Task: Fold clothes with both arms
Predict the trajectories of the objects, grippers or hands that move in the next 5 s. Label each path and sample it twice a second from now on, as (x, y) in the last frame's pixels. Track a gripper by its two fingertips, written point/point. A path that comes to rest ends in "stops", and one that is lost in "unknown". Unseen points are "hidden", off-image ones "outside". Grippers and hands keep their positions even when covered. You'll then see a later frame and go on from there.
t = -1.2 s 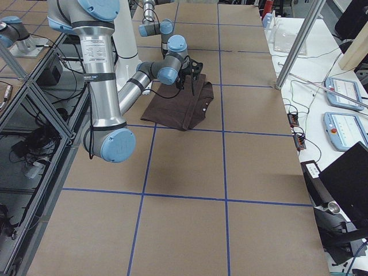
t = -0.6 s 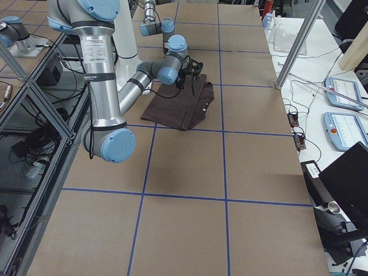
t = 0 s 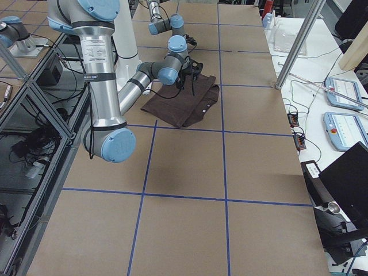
dark brown shirt: (182, 98) (192, 94) (202, 91) (213, 87) stops
robot's left gripper: (184, 68)/(184, 68) (208, 62)/(208, 62) (230, 65)/(230, 65) (242, 71)/(242, 71) (246, 64)/(248, 67) (237, 52)/(239, 57) (226, 48)/(226, 52) (221, 47)/(221, 50) (218, 47)/(218, 51) stops
robot's right gripper: (189, 76)/(183, 88) (189, 75)/(183, 88) (189, 75)/(183, 88) (190, 72)/(184, 85) (189, 75)/(183, 88) (191, 81)/(187, 92) (188, 82)/(186, 92) (182, 83)/(182, 92) (182, 83)/(182, 90) (182, 88)/(182, 94) (182, 92)/(183, 98)

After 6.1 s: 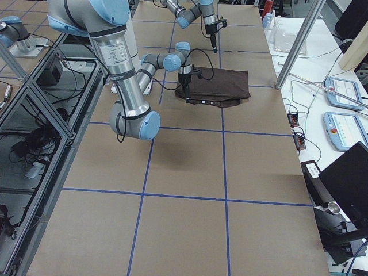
robot's right gripper: (185, 96)/(187, 103) (189, 83)/(192, 90) (185, 85)/(188, 91) (184, 90)/(186, 95) (184, 91)/(187, 97) (187, 95)/(189, 101) (189, 104)/(192, 111) (200, 89)/(203, 97) (212, 88)/(215, 95) (211, 95)/(213, 102) (214, 101)/(217, 107)

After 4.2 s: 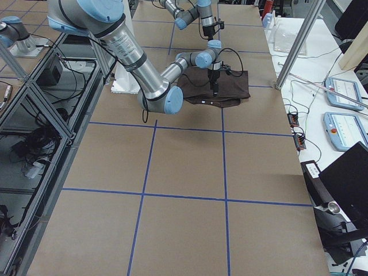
robot's left gripper: (213, 52)/(213, 55) (213, 52)/(213, 55) (213, 52)/(213, 55) (211, 51)/(212, 54) (193, 55)/(197, 58) (180, 60)/(185, 65) (181, 62)/(186, 67) (182, 64)/(187, 69) stops
robot's right gripper: (212, 90)/(215, 97) (211, 96)/(214, 103) (216, 104)/(220, 110) (219, 93)/(222, 101) (209, 78)/(210, 87) (198, 71)/(197, 82) stops

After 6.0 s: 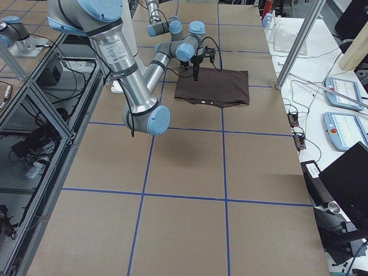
robot's right gripper: (196, 70)/(196, 80) (196, 70)/(196, 80) (196, 70)/(196, 80) (196, 72)/(195, 82) (193, 76)/(186, 85) (184, 84)/(176, 92) (183, 90)/(175, 97) (184, 91)/(176, 98) stops

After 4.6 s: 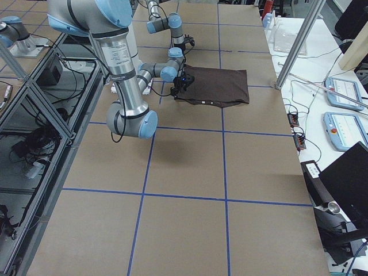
dark brown shirt: (213, 86) (213, 86) (213, 86) (213, 86) (213, 86) (212, 86) (206, 84) (199, 82) (196, 80) (201, 81) (204, 81)
robot's left gripper: (184, 67)/(184, 67) (183, 67)/(184, 67) (183, 67)/(184, 67) (183, 67)/(184, 67) (183, 67)/(184, 67) (183, 67)/(183, 67) (182, 65)/(182, 65) (169, 59)/(169, 60) (162, 56)/(162, 56) (177, 54)/(177, 54) (192, 54)/(192, 54)
robot's right gripper: (185, 91)/(177, 99) (185, 92)/(177, 99) (185, 93)/(177, 101) (184, 94)/(177, 101) (183, 94)/(178, 98) (182, 93)/(181, 94) (181, 89)/(180, 89) (172, 82)/(172, 83) (171, 77)/(170, 77) (186, 76)/(186, 76) (198, 79)/(198, 80)

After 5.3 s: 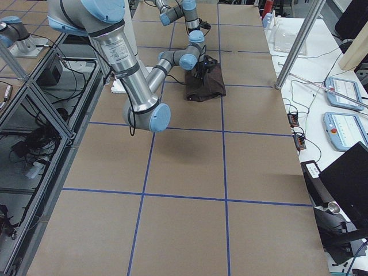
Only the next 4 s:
dark brown shirt: (205, 81) (209, 81) (213, 81) (217, 81) stops
robot's left gripper: (198, 55)/(199, 55) (205, 58)/(205, 58) (230, 52)/(232, 53) (235, 43)/(242, 47) (230, 43)/(235, 46) (230, 39)/(234, 43) stops
robot's right gripper: (203, 80)/(202, 80) (212, 81)/(212, 81) (237, 85)/(233, 89) (248, 86)/(241, 95) (239, 75)/(234, 84) (219, 68)/(218, 75) (216, 73)/(216, 81) (219, 78)/(219, 85) (227, 82)/(227, 90)

